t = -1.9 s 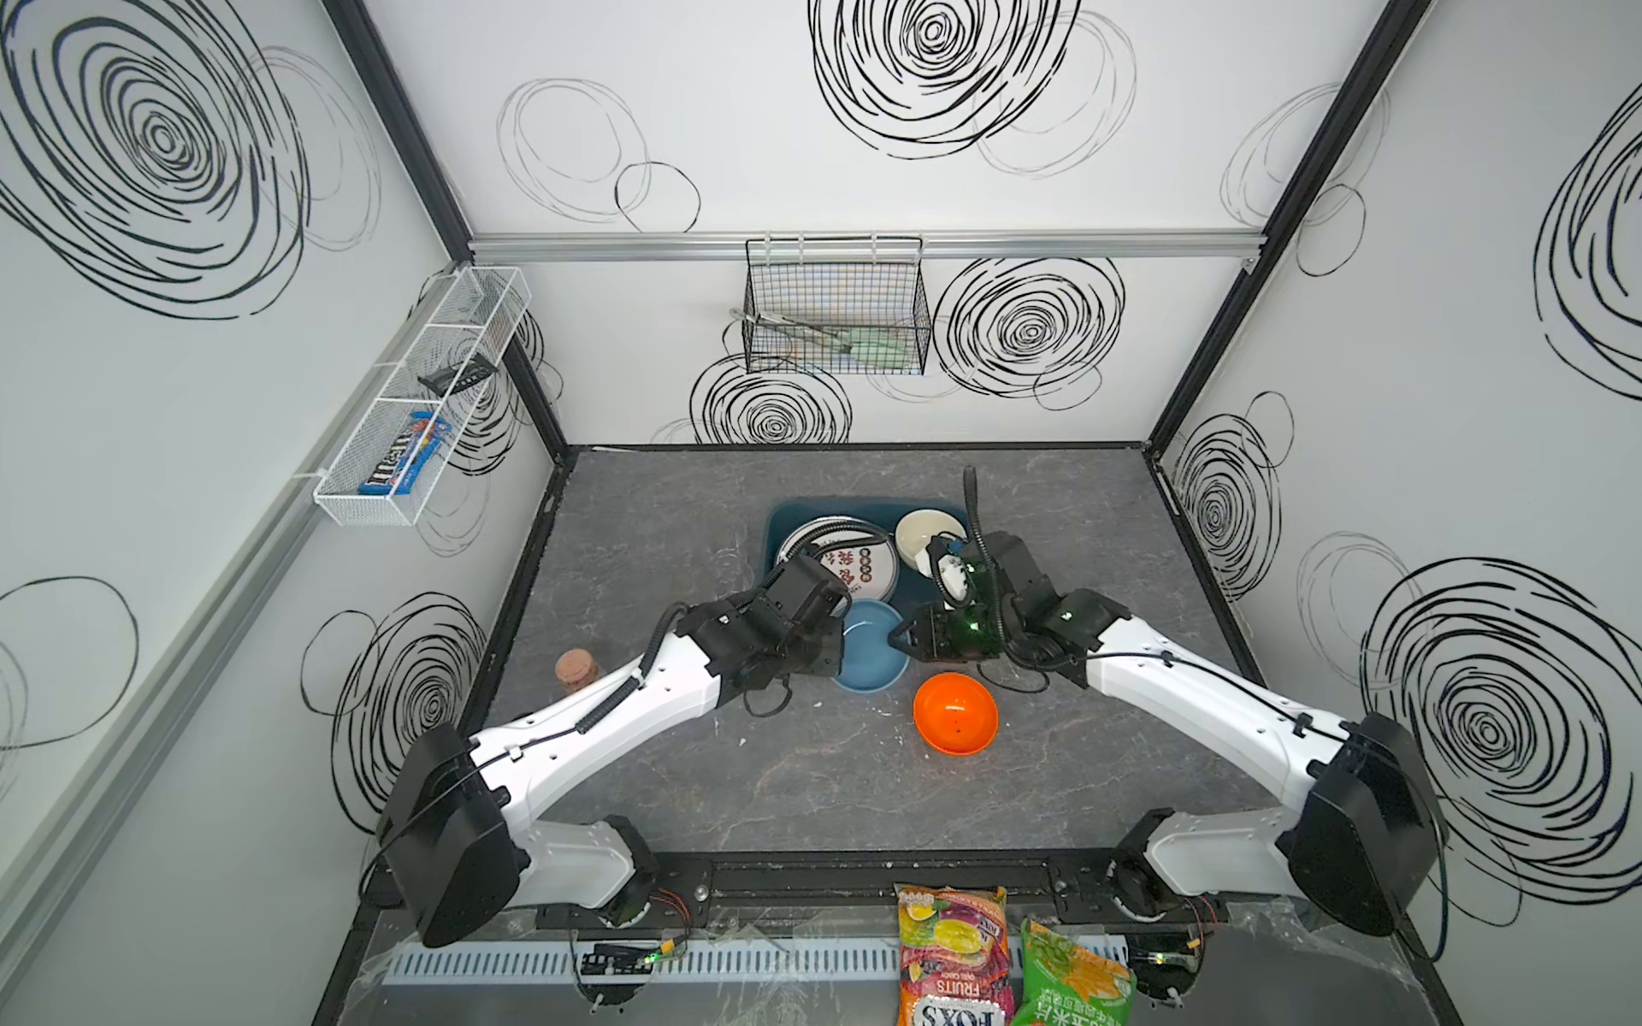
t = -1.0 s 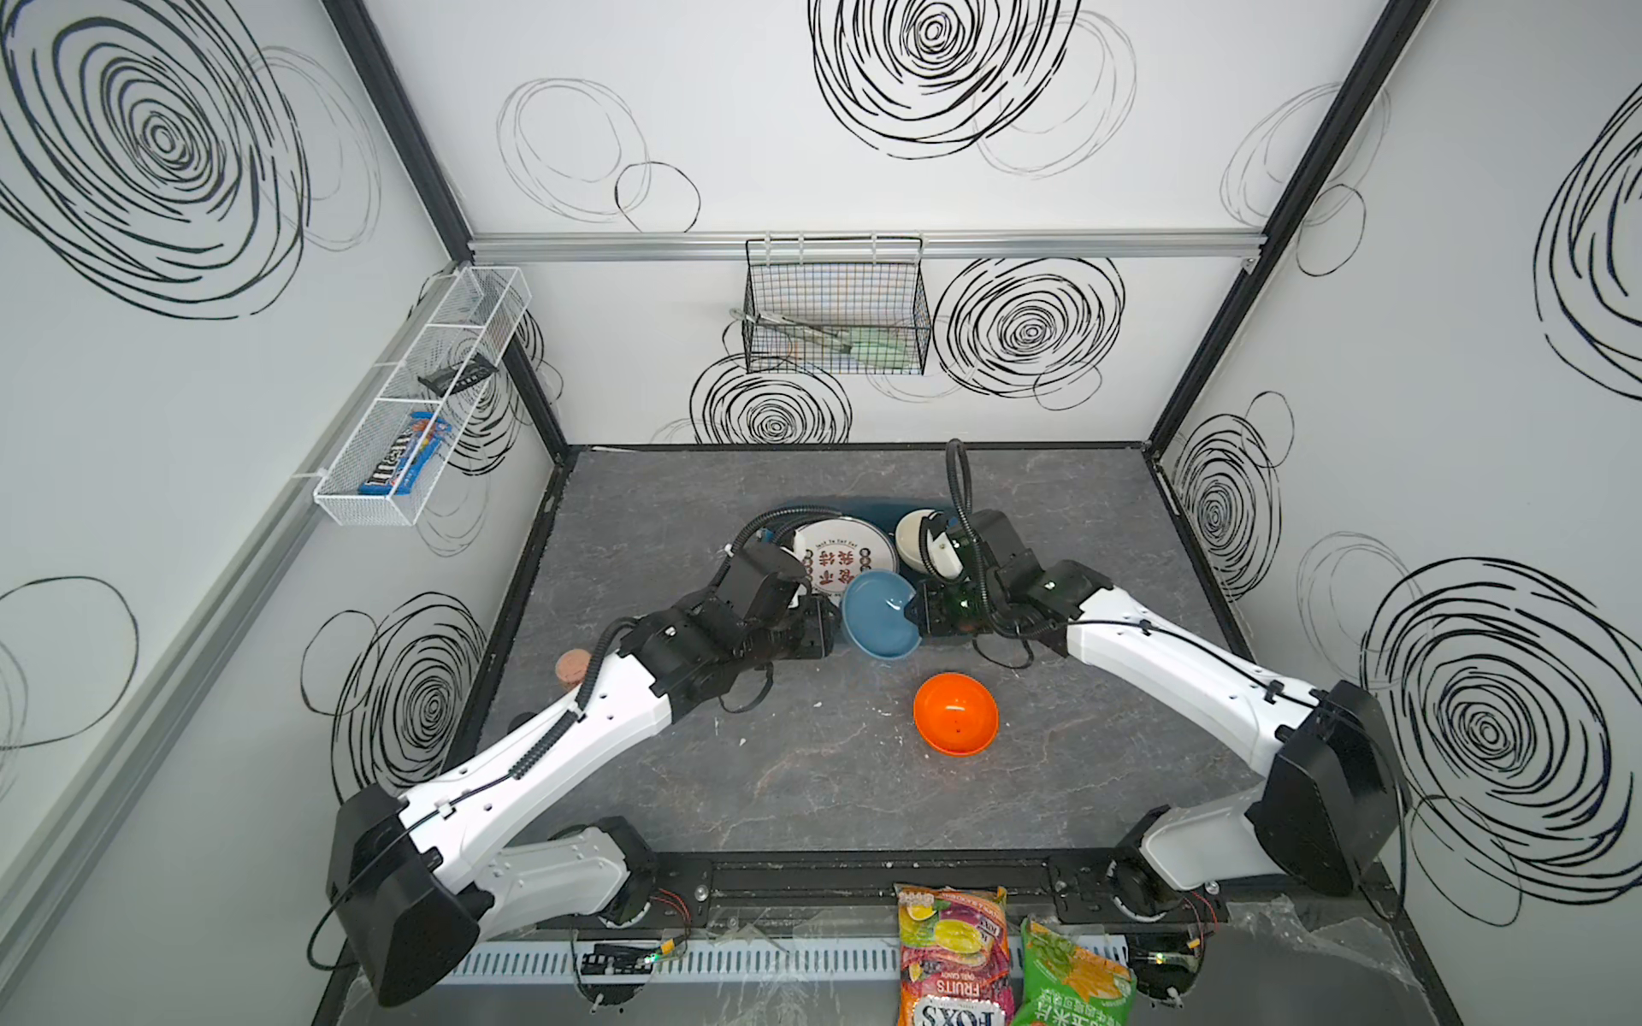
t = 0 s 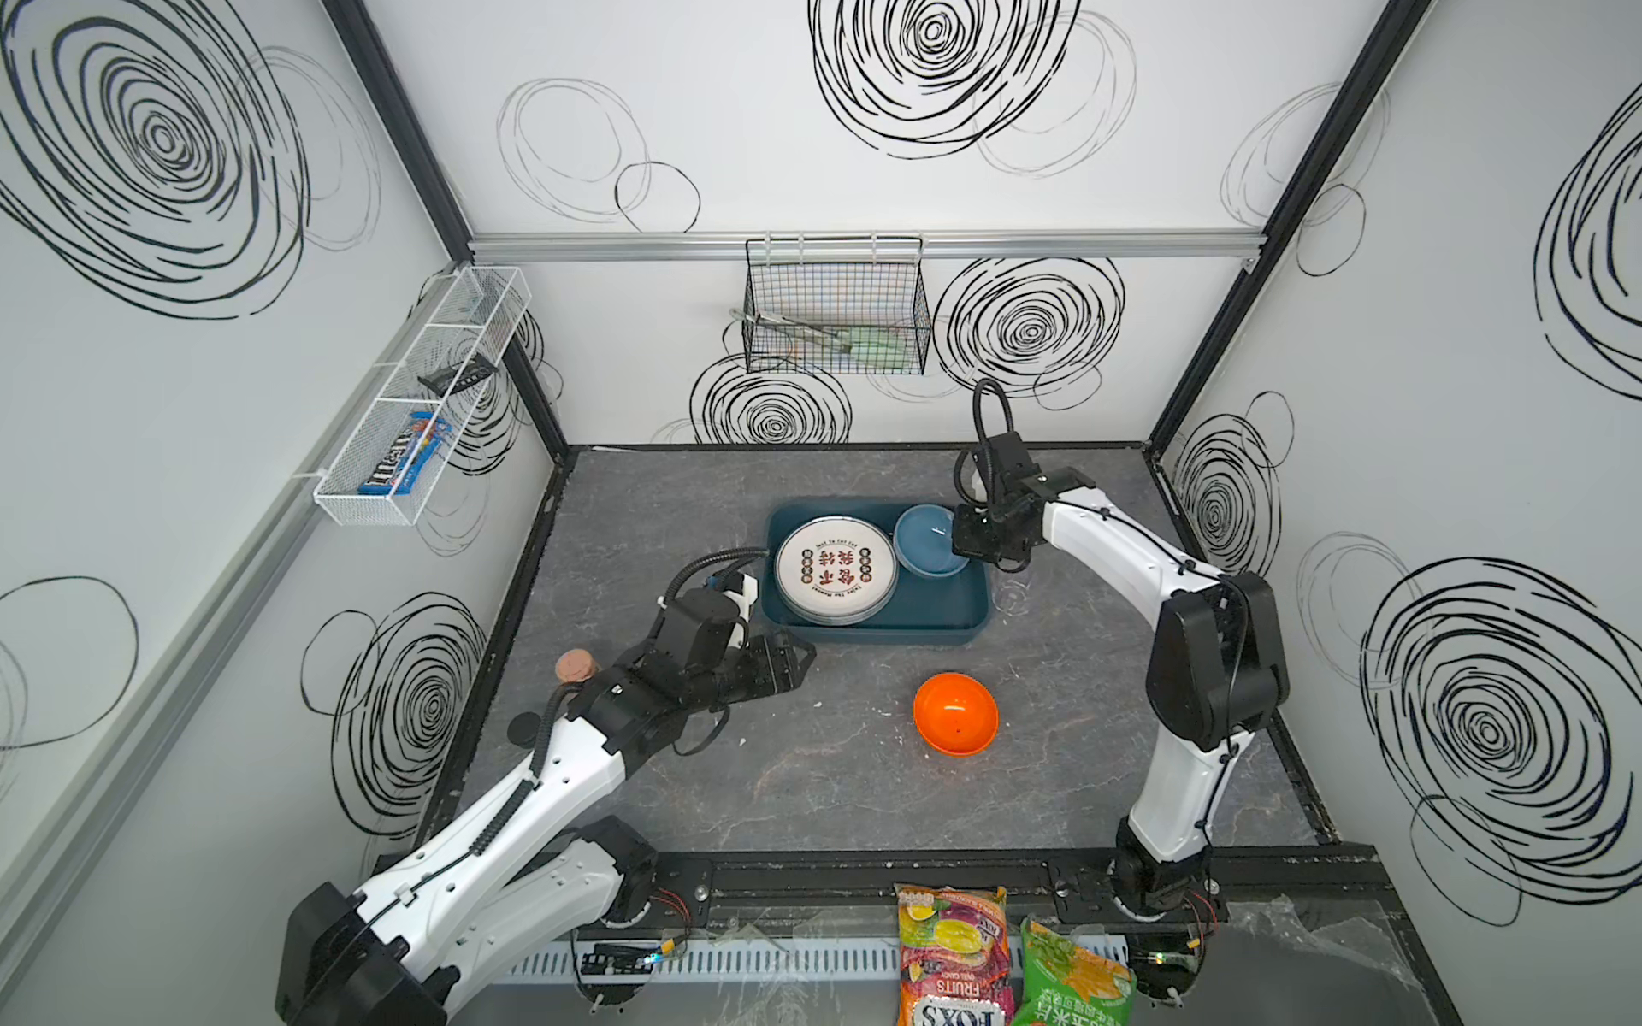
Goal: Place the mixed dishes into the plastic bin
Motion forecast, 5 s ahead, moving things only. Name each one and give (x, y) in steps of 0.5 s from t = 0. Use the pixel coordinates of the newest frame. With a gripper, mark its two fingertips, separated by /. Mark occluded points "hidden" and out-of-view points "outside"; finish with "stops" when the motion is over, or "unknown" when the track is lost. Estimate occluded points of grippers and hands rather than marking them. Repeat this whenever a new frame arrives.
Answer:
left gripper: (816, 649)/(803, 677) (817, 654)/(803, 683) (818, 660)/(803, 688) (816, 662)/(800, 690) (813, 667)/(798, 695) (811, 667)/(795, 695) (811, 667)/(796, 695) (813, 669)/(797, 695) (838, 669)/(825, 695) (879, 674)/(866, 699) (909, 687)/(898, 710)
right gripper: (954, 534)/(960, 546) (953, 528)/(960, 540) (952, 523)/(960, 534) (952, 521)/(960, 531) (949, 523)/(957, 534) (947, 521)/(957, 534) (944, 519)/(959, 535) (961, 508)/(970, 525) (983, 550)/(989, 575) (988, 627)/(1001, 651) (994, 679)/(1009, 699)

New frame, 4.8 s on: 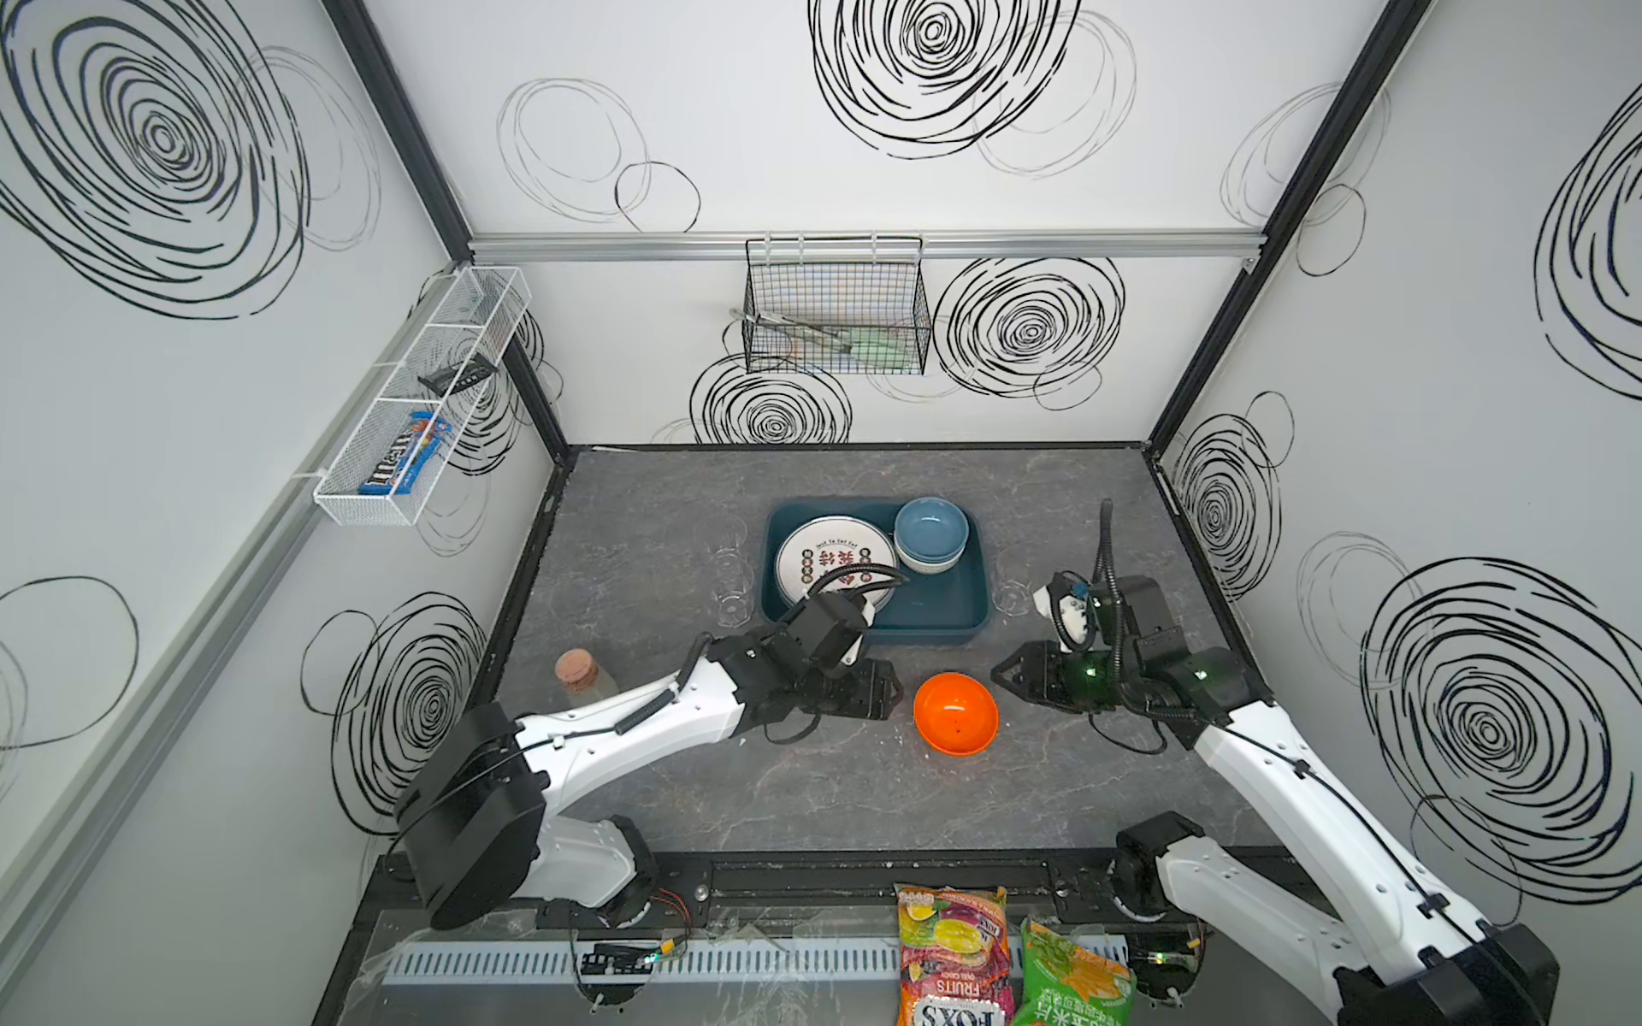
orange bowl: (954, 713) (954, 713) (953, 716) (945, 724) (918, 705) (885, 680) (857, 665) (840, 662) (838, 662) (846, 652) (865, 622)
left gripper: (903, 685)/(893, 708) (920, 692)/(910, 714) (933, 700)/(923, 720) (924, 708)/(914, 724) (895, 691)/(886, 706) (861, 669)/(853, 685) (830, 660)/(824, 676) (812, 659)/(807, 675) (808, 658)/(803, 675) (815, 641)/(810, 669) (812, 638)/(804, 670)
right gripper: (993, 672)/(1008, 693) (996, 693)/(1011, 712) (997, 711)/(1013, 728) (995, 709)/(1010, 727) (985, 692)/(1000, 711) (952, 664)/(967, 685) (901, 643)/(917, 664) (870, 638)/(885, 658) (868, 642)/(880, 658) (877, 635)/(885, 648) (896, 609)/(903, 622)

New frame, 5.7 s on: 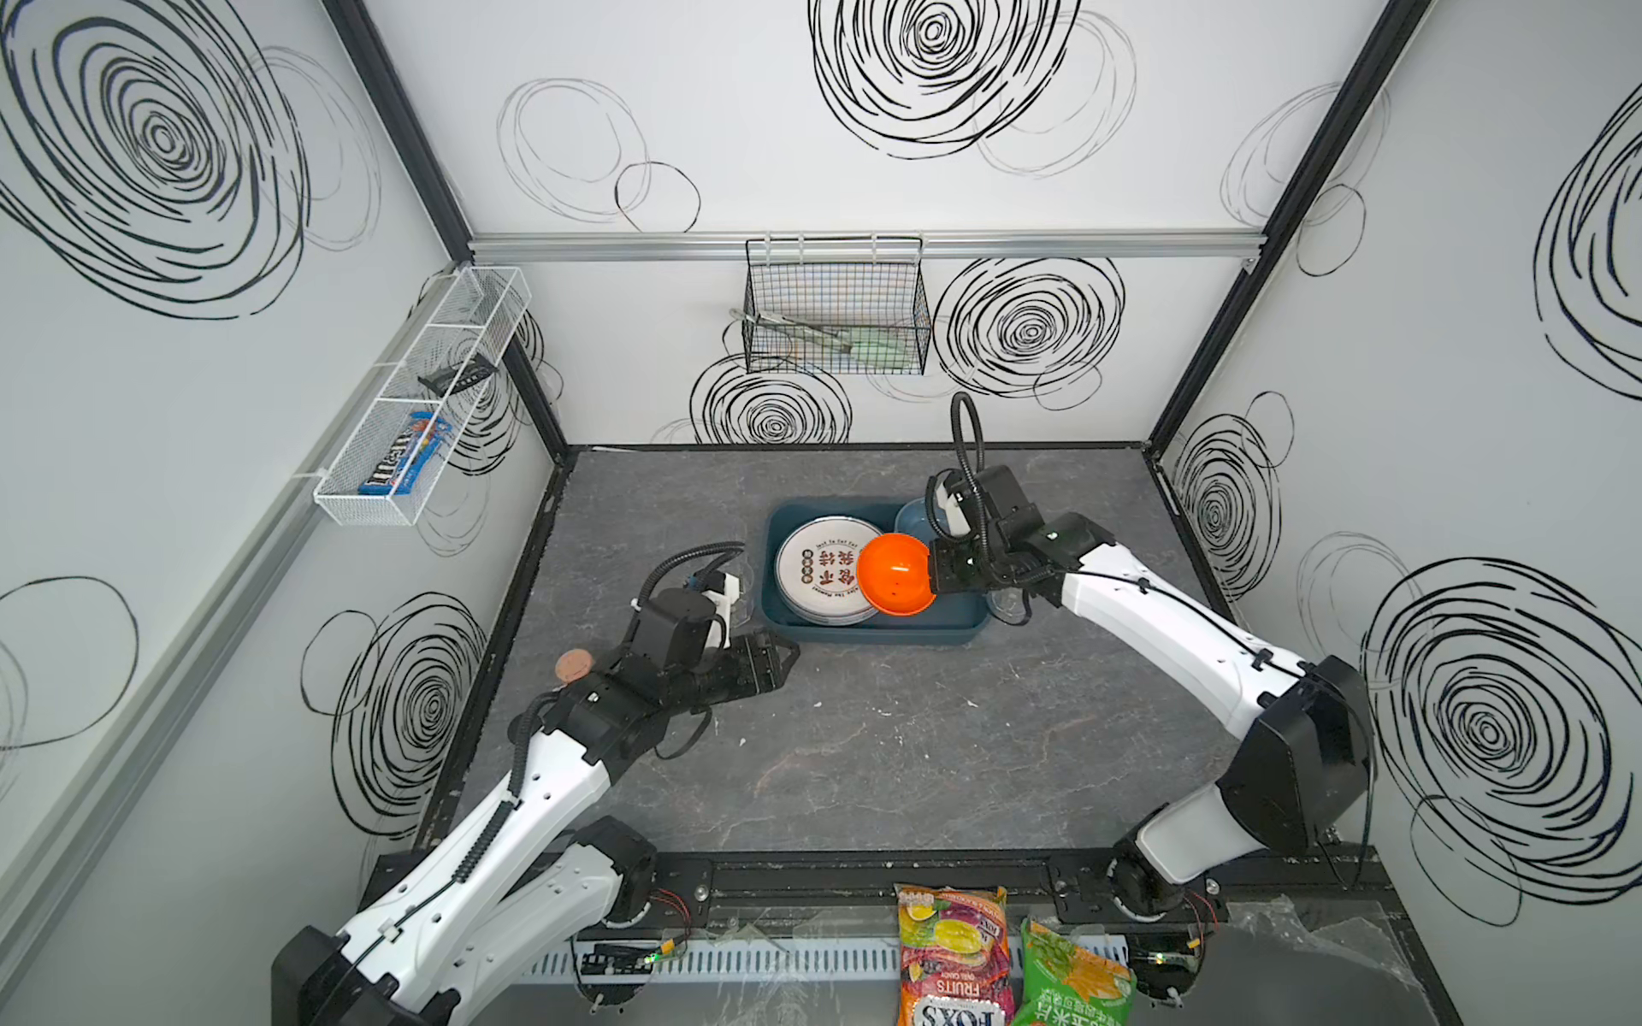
orange bowl: (898, 575) (924, 526) (936, 508) (934, 521) stops
left gripper: (800, 646)/(785, 677) (798, 646)/(783, 677) (793, 652)/(777, 680) (795, 654)/(780, 682) (795, 654)/(779, 682) (791, 653)/(776, 682) (785, 650)/(772, 678) (767, 641)/(756, 669) (737, 624)/(731, 652) (718, 600)/(721, 626) (721, 585)/(723, 605)
right gripper: (929, 564)/(934, 577) (949, 518)/(954, 531) (957, 500)/(962, 513) (953, 513)/(960, 524) (951, 516)/(959, 527) (949, 514)/(959, 530) (962, 504)/(971, 523) (960, 519)/(969, 542) (924, 553)/(935, 578) (870, 590)/(888, 613) (867, 613)/(888, 636)

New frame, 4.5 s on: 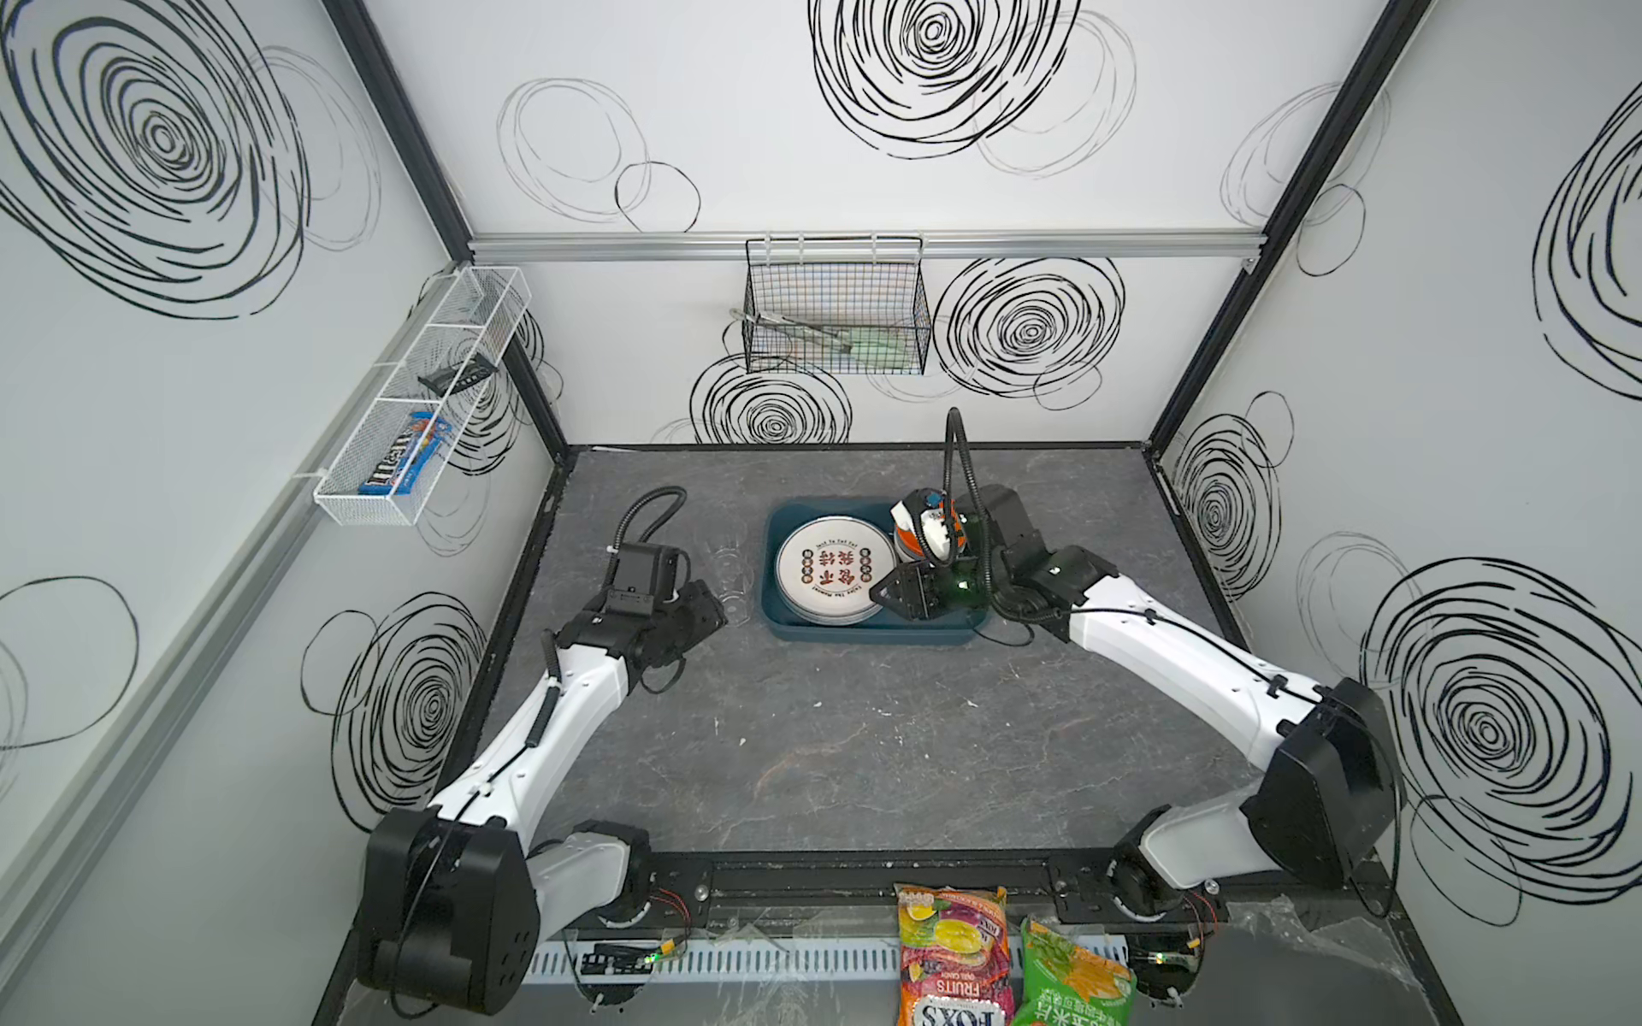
clear glass cup: (734, 593) (734, 593) (734, 593) (731, 593) (724, 593) (732, 601) (771, 621) (818, 634) (826, 628) (831, 621) (857, 610)
left gripper: (718, 600)/(721, 626) (721, 585)/(723, 605) (726, 580)/(726, 600) (722, 589)/(719, 602) (711, 597)/(710, 611) (712, 607)/(715, 622) (748, 622)/(750, 637) (795, 631)/(795, 646) (806, 626)/(806, 641) (811, 613)/(811, 639) (839, 593)/(829, 626)
right gripper: (870, 590)/(888, 613) (867, 613)/(888, 636) (872, 623)/(893, 644) (872, 623)/(893, 644) (872, 622)/(893, 643) (870, 611)/(889, 632) (853, 596)/(872, 620) (824, 605)/(844, 631) (821, 608)/(842, 631) (844, 605)/(854, 623) (875, 593)/(883, 610)

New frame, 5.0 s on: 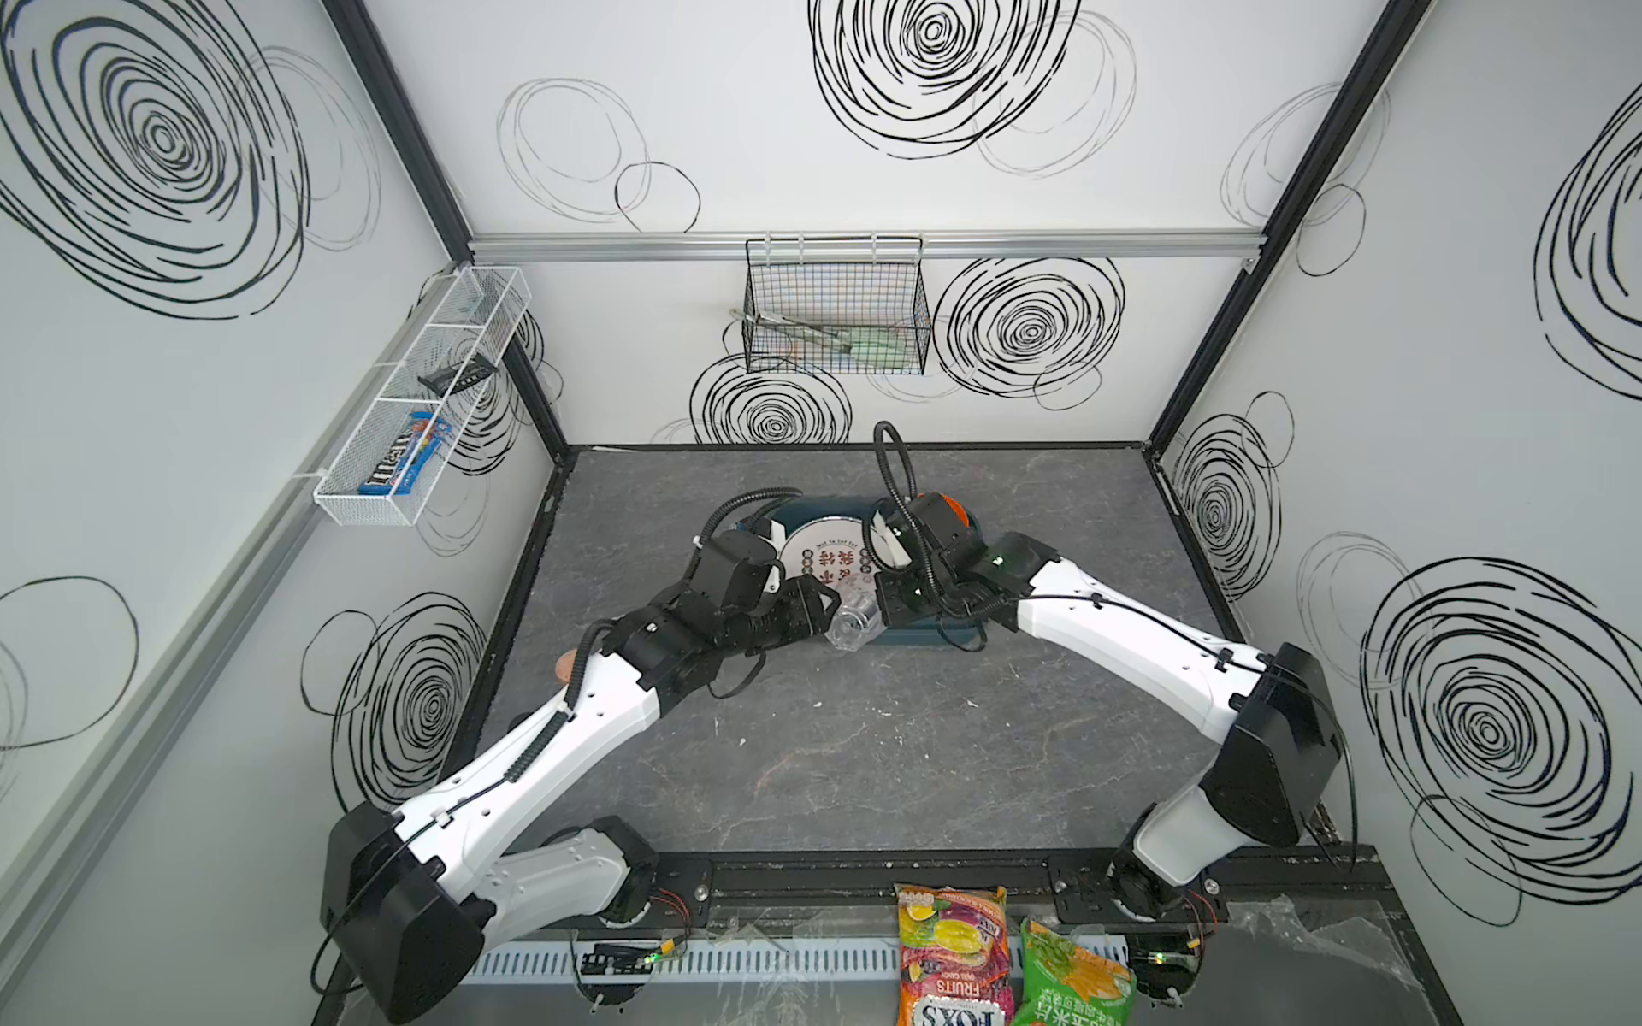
clear glass cup: (857, 610) (904, 585) (941, 572) (944, 597) (942, 602) (943, 603) (946, 603) (947, 603) hidden hidden hidden
left gripper: (839, 593)/(829, 626) (818, 607)/(807, 639) (800, 618)/(787, 649) (793, 625)/(781, 656) (791, 628)/(778, 659) (786, 627)/(774, 658) (776, 621)/(767, 652) (753, 595)/(752, 625) (734, 569)/(739, 598) (721, 541)/(729, 562) (726, 526)/(731, 544)
right gripper: (875, 593)/(883, 610) (924, 569)/(928, 585) (960, 557)/(964, 572) (957, 579)/(965, 592) (955, 584)/(962, 597) (954, 579)/(965, 596) (959, 567)/(970, 589) (954, 565)/(964, 593) (890, 605)/(908, 631) (865, 621)/(885, 644) (865, 628)/(885, 649)

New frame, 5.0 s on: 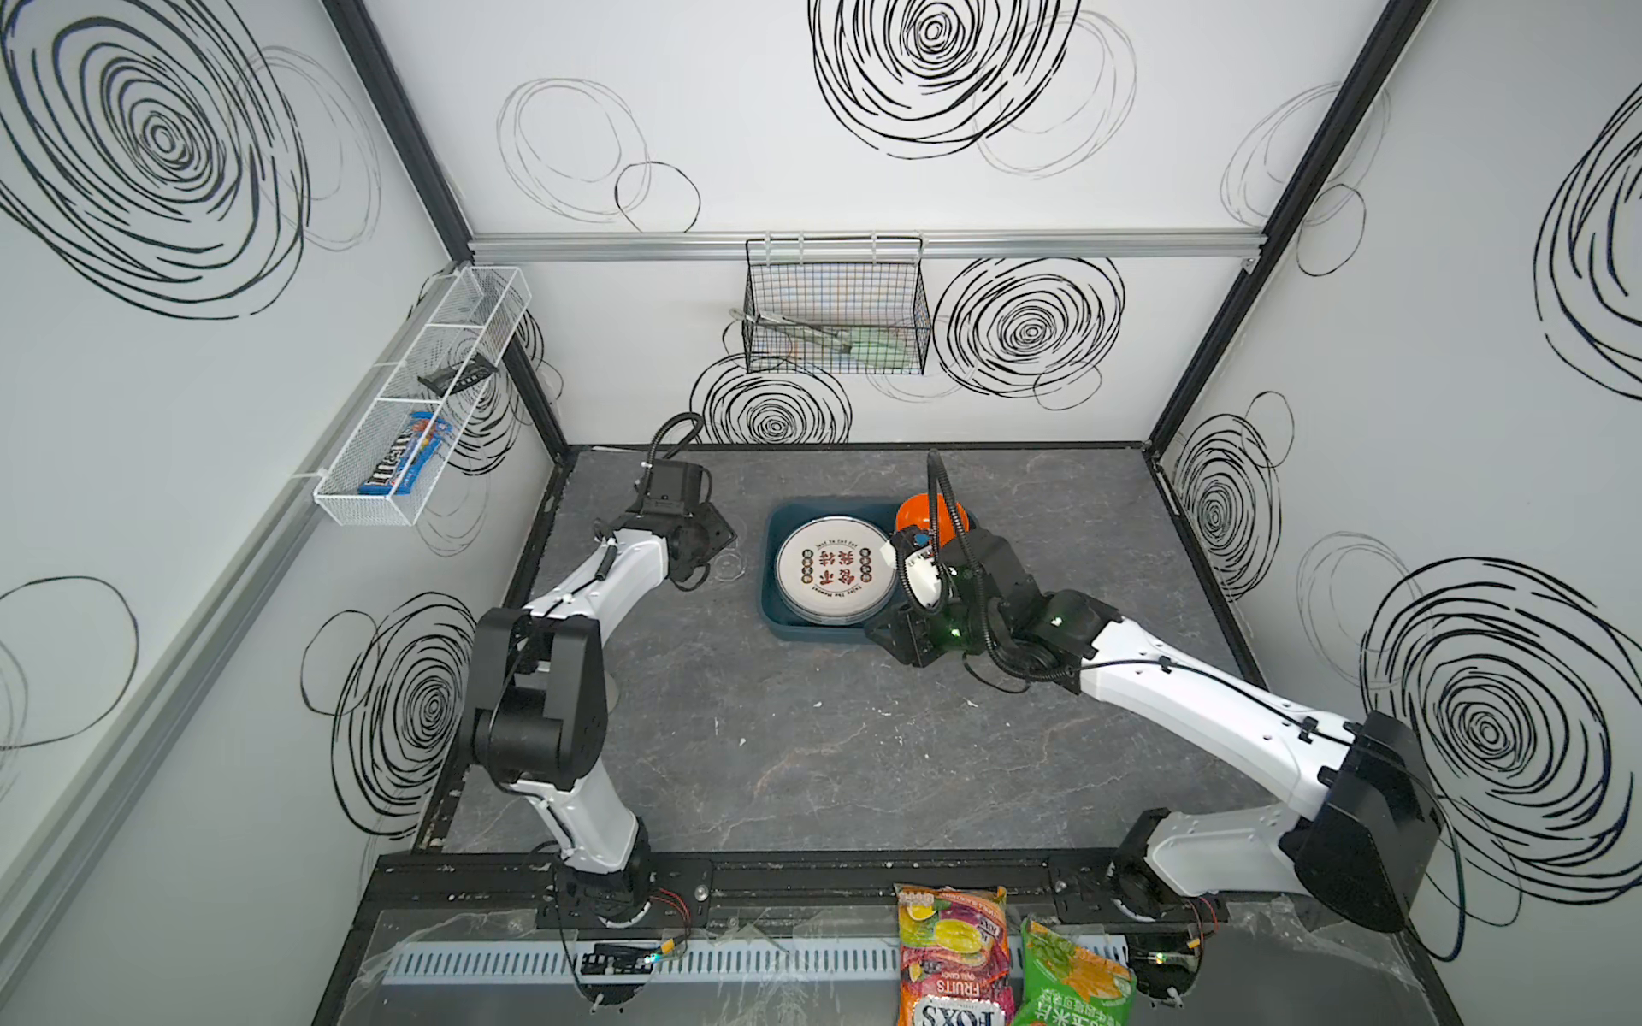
clear glass cup: (726, 559) (726, 558) (725, 553) (725, 549) (744, 564) (790, 582) (824, 595) (829, 590) (833, 586) (846, 583) (875, 572)
left gripper: (726, 526)/(731, 544) (728, 535)/(728, 549) (724, 540)/(722, 553) (717, 547)/(719, 560) (734, 563)/(737, 578) (772, 582)/(775, 598) (806, 593)/(806, 610) (811, 590)/(811, 608) (815, 573)/(815, 604) (830, 559)/(824, 595) (826, 559)/(816, 595)
right gripper: (865, 628)/(885, 649) (865, 628)/(886, 649) (868, 627)/(888, 648) (868, 618)/(886, 642) (862, 594)/(880, 621) (847, 587)/(865, 613) (834, 575)/(852, 603) (826, 575)/(847, 600) (845, 570)/(857, 590) (868, 567)/(876, 585) (903, 557)/(908, 575)

